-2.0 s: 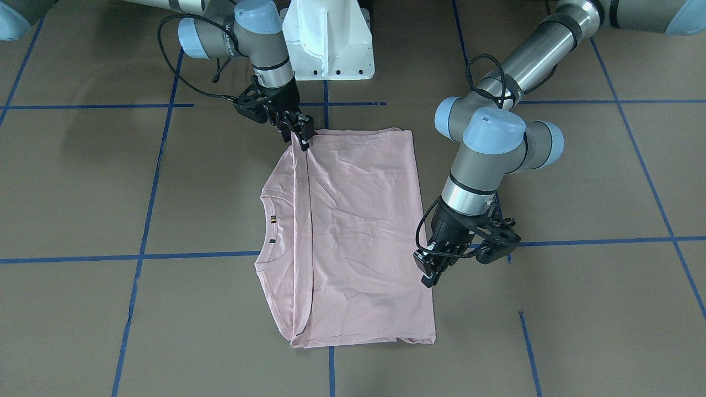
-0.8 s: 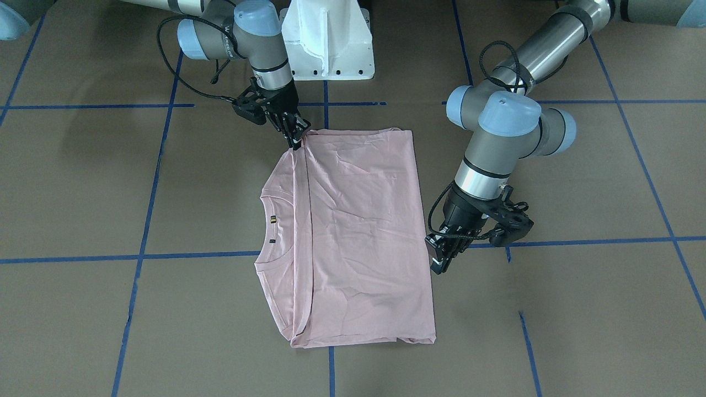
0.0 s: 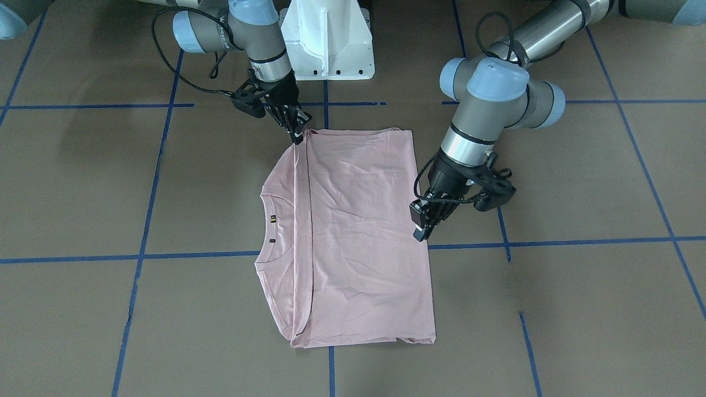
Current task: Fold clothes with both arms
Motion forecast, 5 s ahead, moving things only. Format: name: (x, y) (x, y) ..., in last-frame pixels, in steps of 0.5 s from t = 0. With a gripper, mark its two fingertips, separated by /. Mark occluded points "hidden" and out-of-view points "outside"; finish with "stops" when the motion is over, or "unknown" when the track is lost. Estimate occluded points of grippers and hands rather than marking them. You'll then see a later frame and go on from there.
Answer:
robot's left gripper: (422, 240)/(418, 242) (411, 161)/(400, 165) (415, 142)/(402, 148) (413, 138)/(399, 144) (411, 135)/(398, 142) (414, 134)/(402, 141) (413, 134)/(405, 139) (412, 134)/(406, 138) (413, 134)/(405, 139) (410, 136)/(407, 138) (406, 134)/(406, 134)

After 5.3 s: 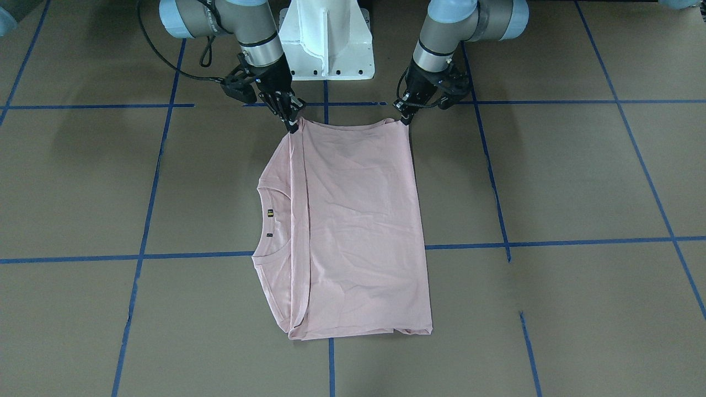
pink T-shirt: (346, 232) (333, 175) (330, 191) (330, 215) (331, 218) stops
robot's left gripper: (406, 120)/(405, 120) (396, 70)/(396, 70) (391, 122)/(391, 122) (409, 188)/(408, 188) (411, 199)/(411, 199) (428, 256)/(425, 257) (460, 257)/(430, 266) (564, 238)/(523, 235) outside/(670, 196) outside outside/(703, 127)
robot's right gripper: (293, 128)/(292, 128) (275, 86)/(274, 85) (278, 137)/(278, 137) (273, 202)/(272, 202) (279, 219)/(278, 219) (276, 269)/(270, 266) (246, 297)/(212, 283) (136, 289)/(98, 279) outside outside outside

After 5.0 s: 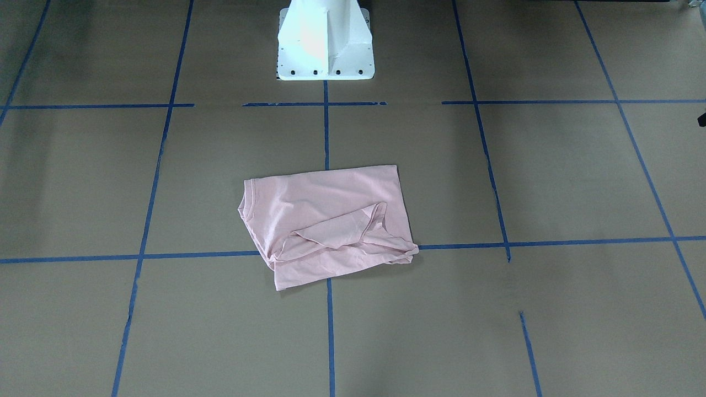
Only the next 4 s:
robot's left gripper: outside/(702, 126) outside/(695, 112) outside/(694, 119) outside/(697, 116) outside/(696, 111) outside/(695, 112) outside/(696, 106) stops

